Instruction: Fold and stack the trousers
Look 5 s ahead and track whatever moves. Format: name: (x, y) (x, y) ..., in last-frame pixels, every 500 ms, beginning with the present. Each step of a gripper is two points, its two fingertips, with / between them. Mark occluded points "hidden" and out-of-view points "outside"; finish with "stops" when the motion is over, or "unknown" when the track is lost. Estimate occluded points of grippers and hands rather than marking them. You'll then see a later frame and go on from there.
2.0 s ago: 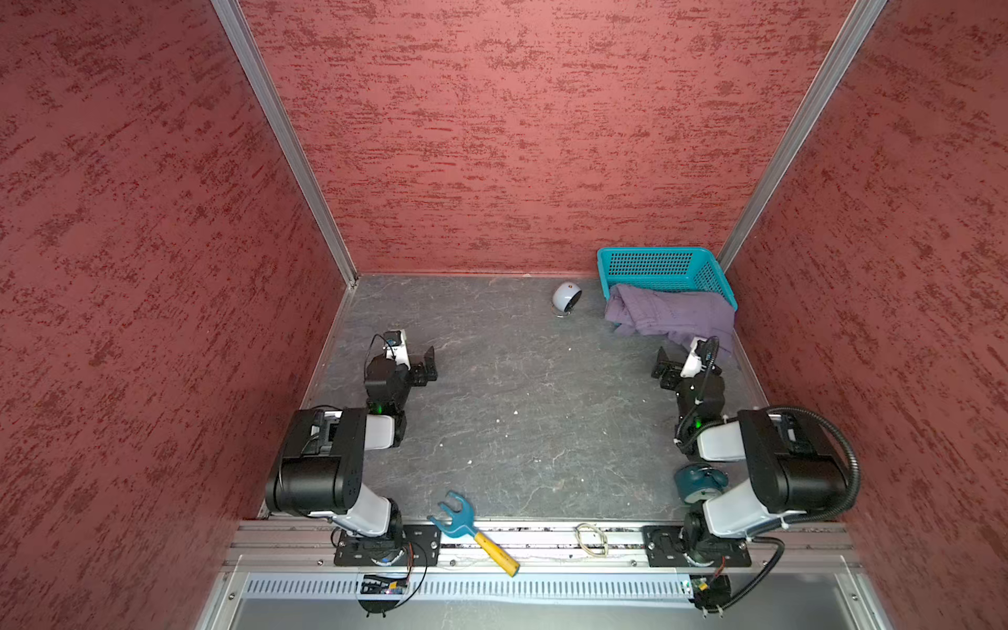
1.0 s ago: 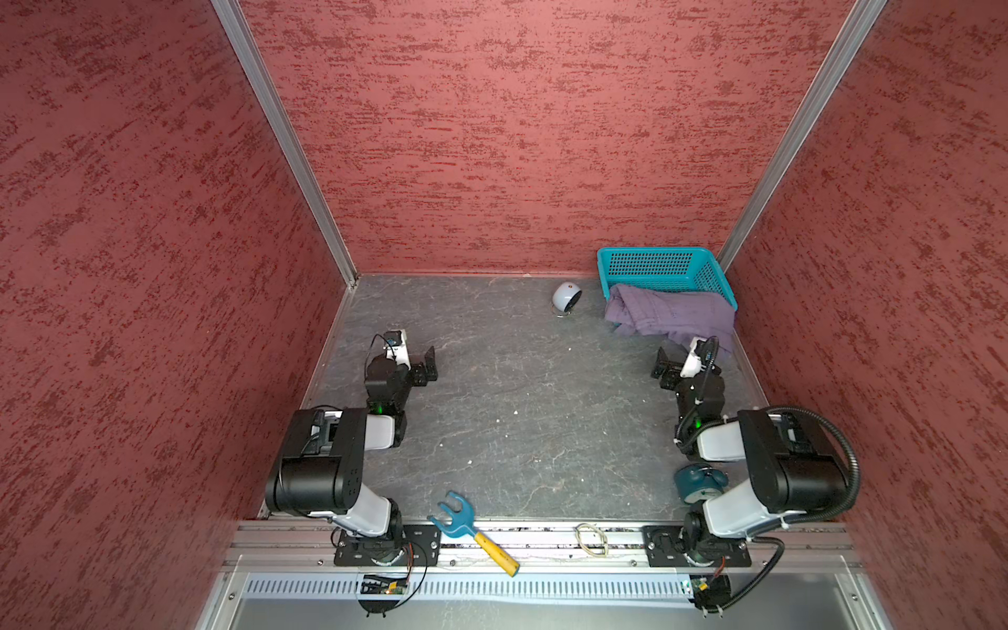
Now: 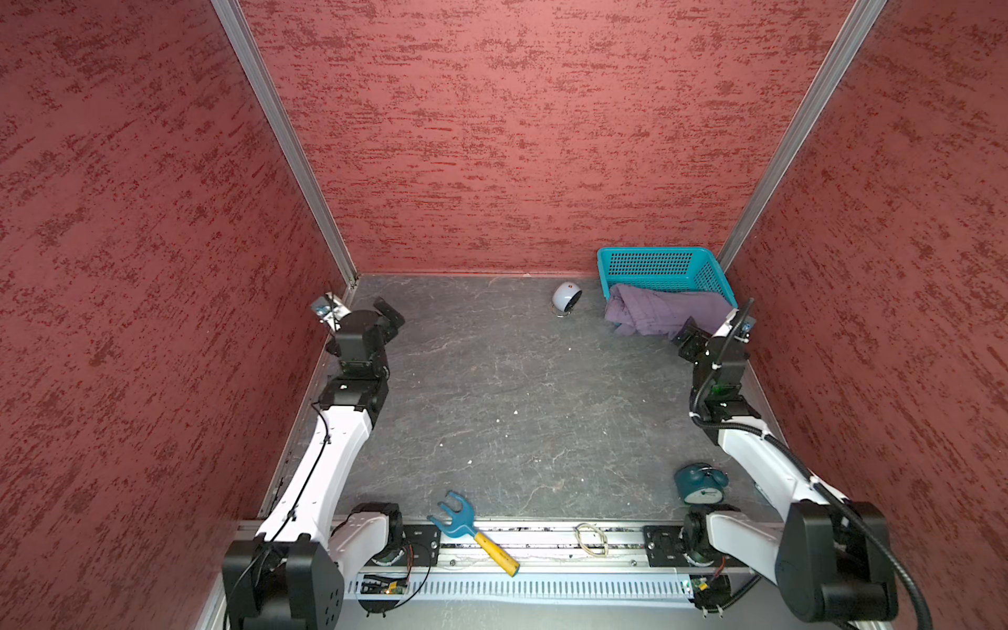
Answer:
purple trousers: (671, 313) (670, 314) (670, 313) (671, 301) (688, 260) (725, 197) (663, 202) (476, 291) (476, 340) (477, 389) (477, 389)
robot's left gripper: (347, 328)/(380, 300) (374, 333)/(397, 304) (408, 323)/(432, 299) (408, 324)/(433, 300) (424, 318)/(449, 296) (469, 301)/(498, 287) (454, 282)/(479, 265) (386, 302)/(408, 277) (340, 338)/(357, 303) (358, 337)/(384, 306) (405, 359)/(437, 337)
robot's right gripper: (690, 320)/(728, 339) (662, 308)/(690, 318) (642, 303)/(667, 311) (668, 257)/(668, 257) (739, 157)/(740, 157) (819, 46)/(820, 46) (677, 61)/(677, 61) (462, 173)/(462, 173) (421, 297)/(427, 294) (496, 298)/(521, 290) (545, 340)/(569, 336)

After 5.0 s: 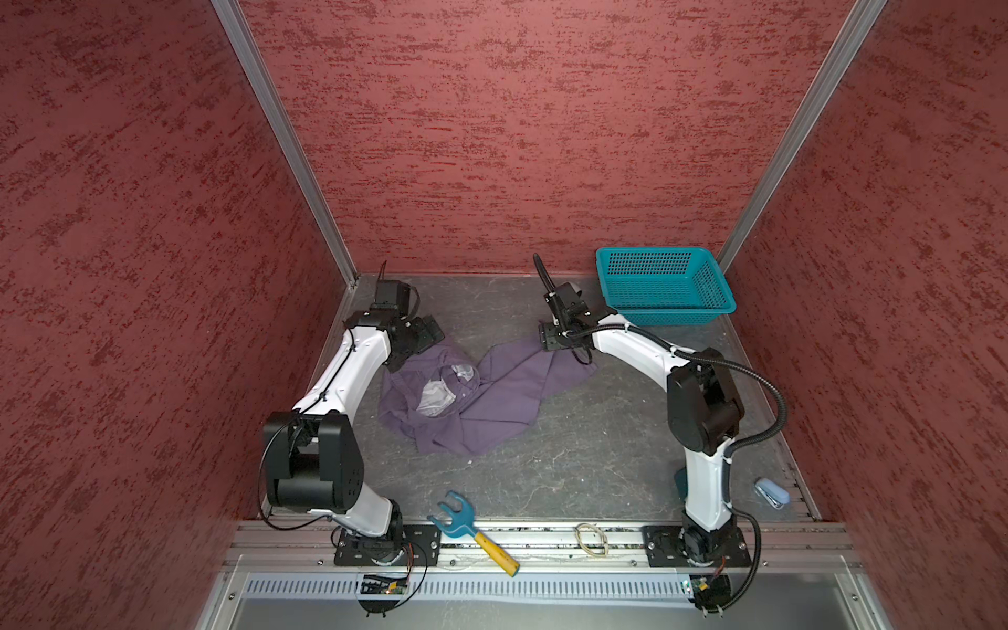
purple trousers: (477, 389) (477, 389) (477, 387) (495, 386) (513, 384) (527, 383) (526, 383) (526, 383) (524, 383) (515, 385) (512, 386)
robot's left gripper: (405, 359)/(437, 337) (422, 371)/(440, 359) (426, 339)/(427, 338) (370, 355)/(394, 331) (390, 374)/(414, 347) (406, 362)/(431, 337) (407, 373)/(434, 348) (422, 377)/(436, 363) (424, 335)/(425, 334) (345, 341)/(349, 335) (351, 367)/(369, 336)
robot's right gripper: (545, 340)/(569, 336) (555, 348)/(555, 348) (573, 346)/(591, 348) (545, 346)/(548, 346) (610, 322)/(611, 322) (634, 395)/(657, 405) (585, 334)/(611, 338) (545, 336)/(567, 336) (570, 344)/(570, 344) (636, 371)/(636, 371) (633, 350)/(643, 355)

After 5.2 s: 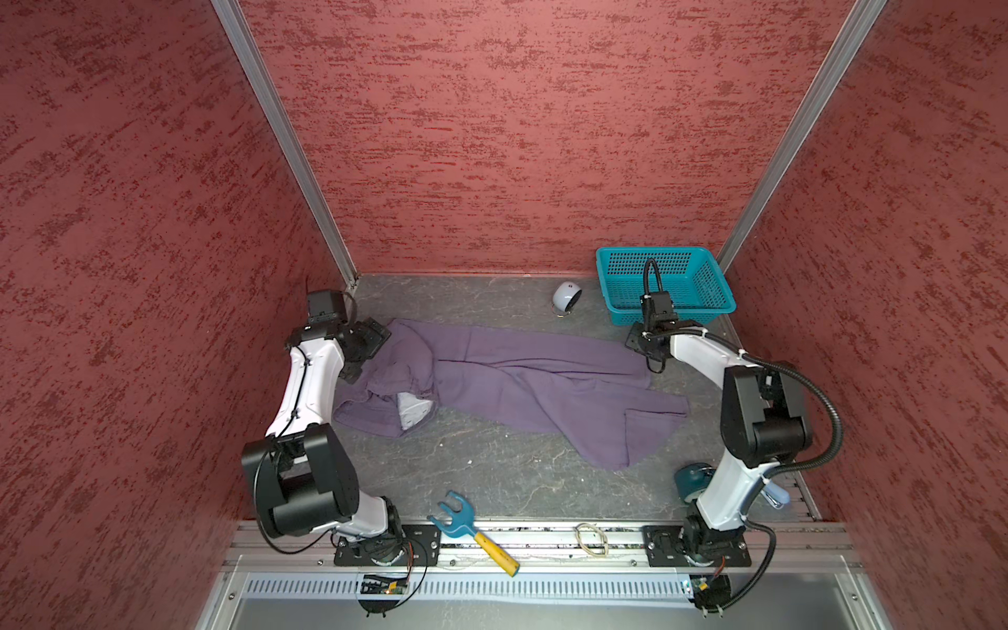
purple trousers: (512, 386) (512, 386) (512, 386) (512, 386) (509, 383) (520, 375) (531, 383) (535, 385) stops
robot's left gripper: (362, 368)/(386, 337) (371, 418)/(401, 388) (375, 400)/(394, 373) (367, 361)/(367, 361) (326, 342)/(327, 341) (299, 330)/(299, 329) (314, 334)/(315, 333) (372, 317)/(372, 316) (372, 314)/(380, 303) (373, 313)/(392, 290) (405, 292)/(425, 269)
robot's right gripper: (633, 341)/(650, 348) (631, 356)/(652, 364) (634, 355)/(656, 363) (635, 357)/(657, 365) (646, 349)/(647, 349) (776, 315)/(777, 317) (786, 337)/(787, 338) (734, 352)/(735, 353) (730, 325)/(736, 330) (701, 330)/(723, 346) (651, 393)/(678, 406)

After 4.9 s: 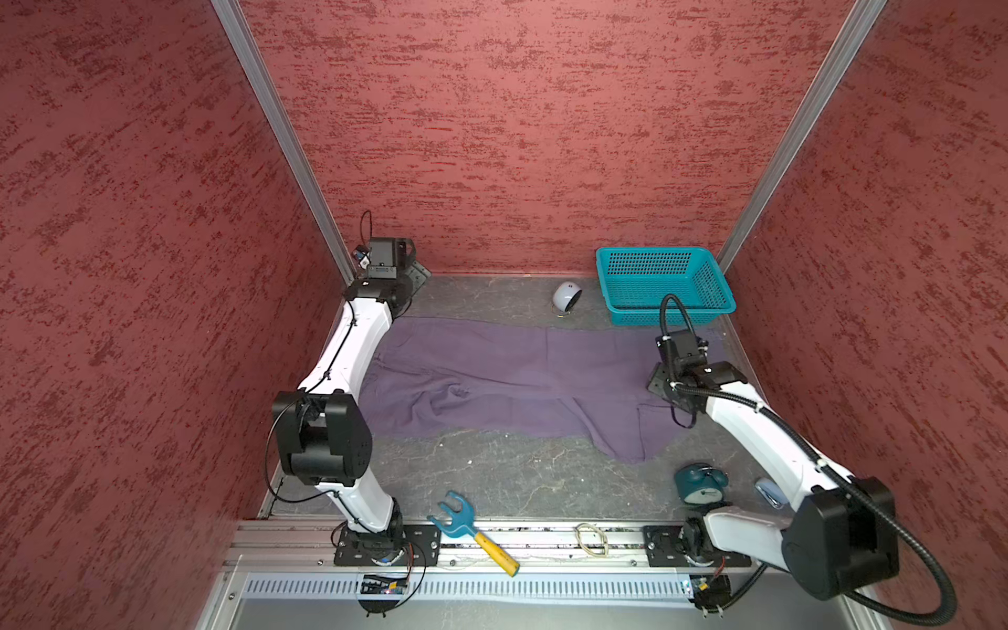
robot's left gripper: (398, 293)/(418, 269) (399, 303)/(421, 278) (363, 385)/(388, 355) (368, 429)/(395, 395) (372, 429)/(378, 420) (360, 430)/(372, 407) (362, 432)/(372, 418) (353, 401)/(354, 400) (327, 393)/(328, 392) (339, 439)/(344, 421) (350, 389)/(366, 363)
robot's right gripper: (656, 383)/(682, 396) (637, 403)/(657, 412) (633, 395)/(655, 404) (643, 424)/(657, 429) (662, 415)/(663, 415) (704, 347)/(705, 348) (708, 345)/(708, 345) (733, 328)/(733, 328) (730, 363)/(731, 363) (731, 417)/(742, 431) (721, 367)/(726, 372)

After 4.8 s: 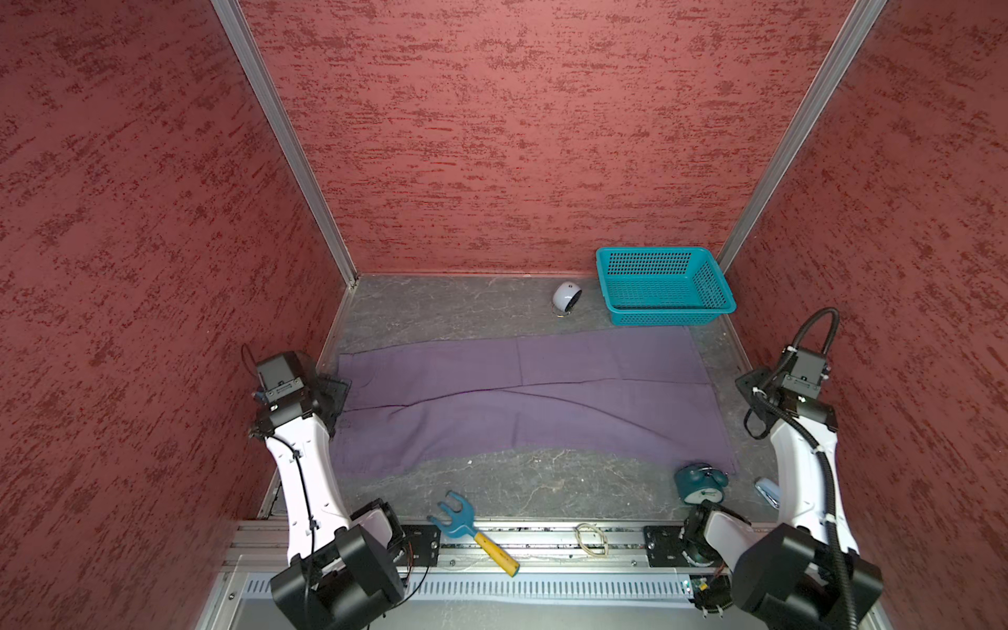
robot's left gripper: (331, 421)/(342, 387) (363, 390)/(378, 368) (369, 383)/(384, 365) (375, 349)/(389, 334) (384, 334)/(398, 321) (370, 353)/(394, 334) (373, 368)/(393, 353) (380, 349)/(394, 338) (419, 349)/(441, 338) (506, 411)/(534, 419) (531, 432)/(535, 434)
robot's right gripper: (746, 381)/(756, 394) (682, 376)/(684, 378) (676, 373)/(678, 374) (676, 366)/(678, 367) (678, 361)/(683, 365) (673, 361)/(693, 372) (693, 362)/(693, 363) (698, 357)/(702, 360) (696, 377)/(707, 385) (689, 389)/(701, 398) (690, 387)/(703, 396)

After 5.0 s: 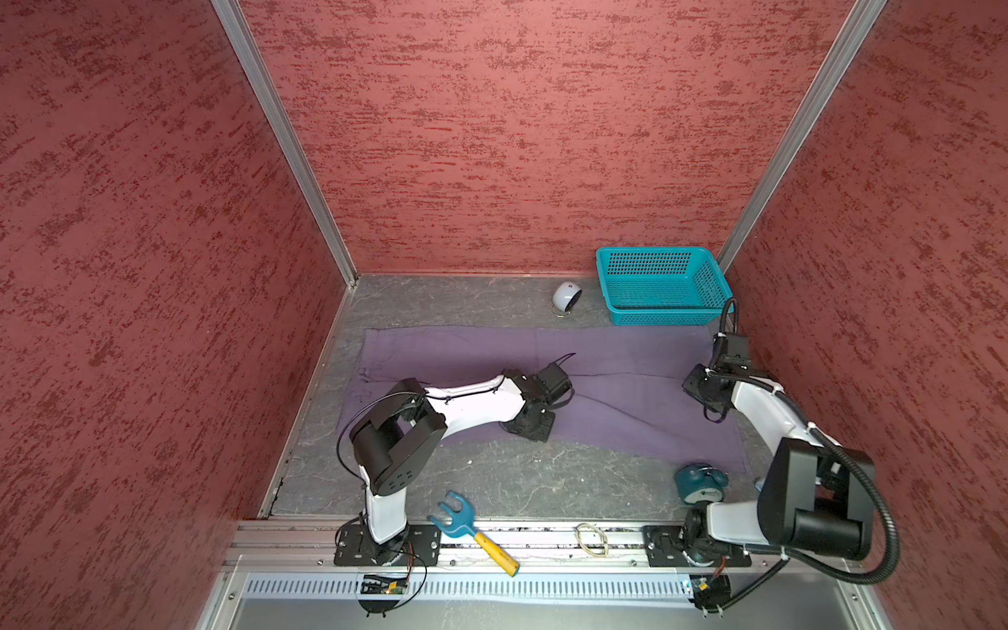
robot's left gripper: (531, 432)/(535, 434) (525, 464)/(535, 470) (475, 374)/(503, 372) (434, 354)/(462, 343) (424, 345)/(449, 334) (420, 339)/(434, 332) (415, 330)/(415, 329) (401, 323)/(411, 318) (370, 334)/(391, 320) (379, 397)/(399, 378) (367, 413)/(389, 388)
robot's right gripper: (690, 387)/(703, 396) (688, 389)/(702, 398) (692, 388)/(699, 392) (693, 377)/(703, 384) (701, 383)/(712, 390) (695, 366)/(705, 373) (694, 361)/(695, 362) (683, 352)/(687, 356) (705, 377)/(721, 389) (722, 415)/(745, 438) (711, 429)/(725, 444)

